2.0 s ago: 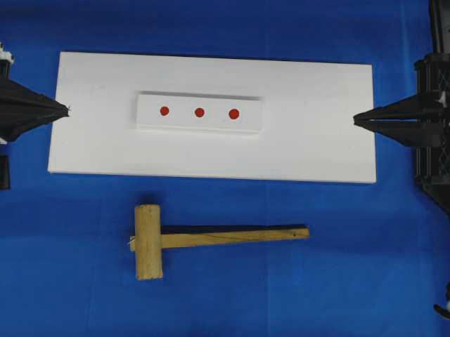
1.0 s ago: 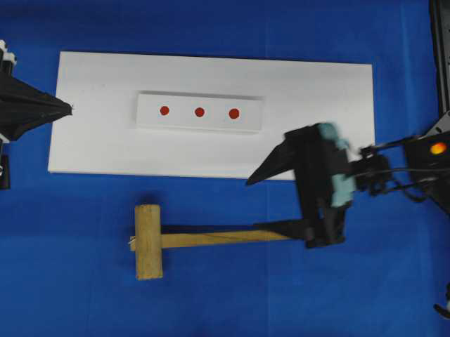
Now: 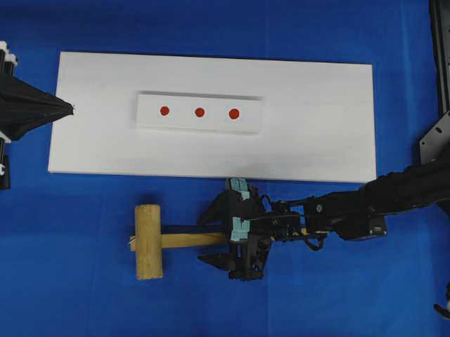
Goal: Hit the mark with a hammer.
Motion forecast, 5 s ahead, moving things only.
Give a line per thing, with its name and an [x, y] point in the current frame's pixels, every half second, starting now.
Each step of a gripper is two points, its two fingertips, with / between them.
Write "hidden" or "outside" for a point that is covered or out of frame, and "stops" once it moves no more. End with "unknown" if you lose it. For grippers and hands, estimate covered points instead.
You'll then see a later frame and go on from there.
wooden hammer: [219, 240] [220, 241] [224, 239] [226, 211] [225, 134] [219, 115] [210, 97] stops
left gripper: [73, 107]/[73, 112] [74, 107]/[74, 113] [74, 107]/[74, 113] [74, 107]/[74, 113] [74, 107]/[74, 113] [74, 107]/[74, 113] [74, 106]/[74, 112] [73, 95]/[73, 106] [78, 76]/[77, 118] [112, 73]/[117, 117] [144, 79]/[145, 115]
right gripper: [197, 223]/[198, 258] [196, 232]/[196, 247] [193, 230]/[194, 247] [193, 201]/[194, 219] [190, 126]/[190, 143] [186, 106]/[187, 124] [180, 87]/[184, 105] stops

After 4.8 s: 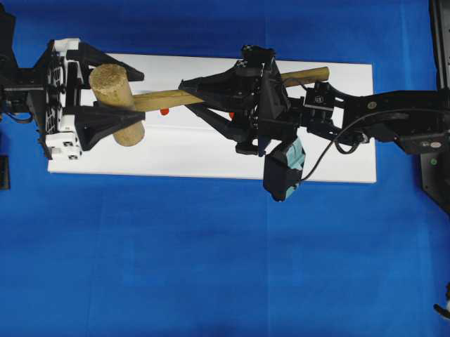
wooden hammer: [211, 97] [211, 98] [212, 103] [214, 106] [211, 121] [211, 121] [213, 122] [227, 126] [237, 125] [237, 99] [238, 89]
left gripper: [143, 77]/[145, 117] [145, 85]/[146, 113] [145, 89]/[146, 116] [145, 91]/[146, 122] [146, 107]/[144, 140] [146, 107]/[144, 140] [137, 105]/[136, 139] [95, 102]/[91, 144] [59, 100]/[55, 148] stops
right gripper: [179, 86]/[184, 105] [179, 88]/[184, 106] [180, 89]/[184, 113] [191, 80]/[195, 122] [203, 99]/[204, 135] [206, 115]/[204, 129] [209, 116]/[207, 130] [225, 120]/[223, 134] [239, 120]/[236, 134] [239, 96]/[234, 110] [240, 87]/[234, 101]

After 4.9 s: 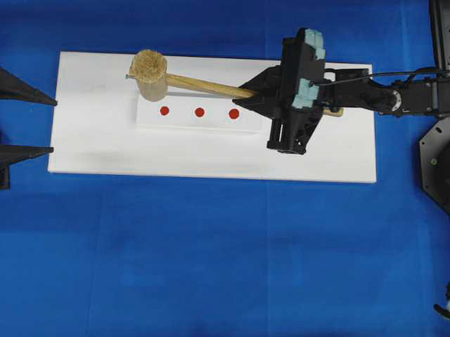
wooden hammer: [236, 89] [250, 88] [265, 86] [272, 97] [271, 111] [292, 104] [310, 108] [311, 117] [291, 120] [259, 123] [227, 126]
right gripper: [238, 87]/[232, 101] [252, 86]/[246, 100] [267, 85]/[261, 99] [273, 96]/[266, 109] [272, 110]/[266, 122] [294, 104]/[286, 117] [311, 108]/[302, 120] [312, 115]/[303, 128] [292, 118]/[284, 132] [260, 121]/[254, 134] [229, 123]/[224, 137]

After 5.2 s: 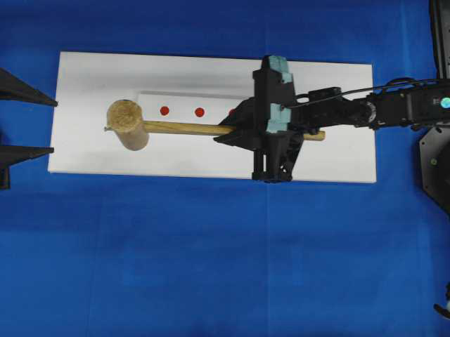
wooden hammer: [216, 128] [214, 128] [214, 128] [214, 129] [214, 128] [213, 130] [210, 132] [210, 126] [210, 133] [210, 136] [210, 138]
left gripper: [58, 104]/[53, 150] [74, 100]/[71, 147] [130, 101]/[130, 147] [154, 106]/[154, 147] [161, 114]/[161, 142] [161, 117]/[161, 144] [159, 118]/[159, 144] [156, 117]/[160, 135] [155, 130]/[160, 137] [155, 135]/[160, 138] [157, 136]/[162, 140]
right gripper: [218, 125]/[214, 139] [216, 125]/[212, 139] [216, 125]/[212, 139] [216, 126]/[212, 140] [216, 125]/[212, 139] [215, 121]/[211, 141] [209, 100]/[207, 141] [208, 104]/[207, 146] [207, 103]/[207, 144] [205, 102]/[207, 144] [205, 126]/[207, 143]

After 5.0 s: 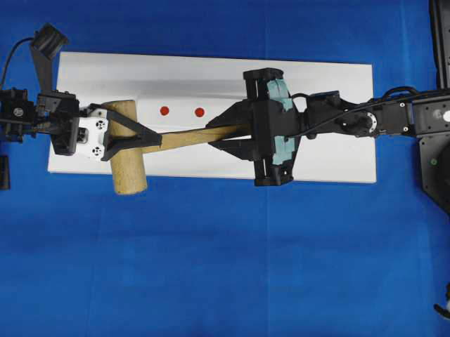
wooden hammer: [210, 138] [210, 138] [211, 138] [231, 140] [246, 142] [244, 155] [237, 202] [229, 225] [225, 232] [223, 236] [222, 239]
left gripper: [157, 136]/[162, 140] [156, 131]/[162, 140] [152, 131]/[161, 142] [128, 131]/[137, 142] [101, 126]/[108, 141] [97, 118]/[102, 144] [96, 95]/[101, 132] [96, 85]/[101, 125] stops
right gripper: [205, 126]/[207, 143] [205, 126]/[207, 143] [207, 127]/[209, 144] [226, 129]/[228, 145] [241, 132]/[242, 149] [238, 145]/[238, 162] [231, 193]/[231, 210] [221, 216]/[221, 233] [220, 224]/[219, 240] [222, 230]/[220, 245] [223, 233]/[221, 249]

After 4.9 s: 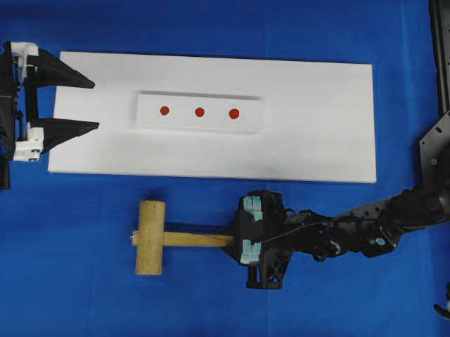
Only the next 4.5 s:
left gripper: [95, 85]/[99, 126] [95, 85]/[99, 126] [92, 87]/[97, 127] [87, 86]/[90, 127] [81, 85]/[84, 127] [57, 85]/[58, 132] [47, 94]/[46, 141] [46, 103]/[44, 148] stops
right gripper: [223, 234]/[221, 248] [224, 228]/[224, 255] [229, 215]/[232, 256] [247, 157]/[247, 200] [265, 98]/[262, 144] [322, 97]/[320, 144] [353, 101]/[350, 145] [359, 106]/[356, 148] stops

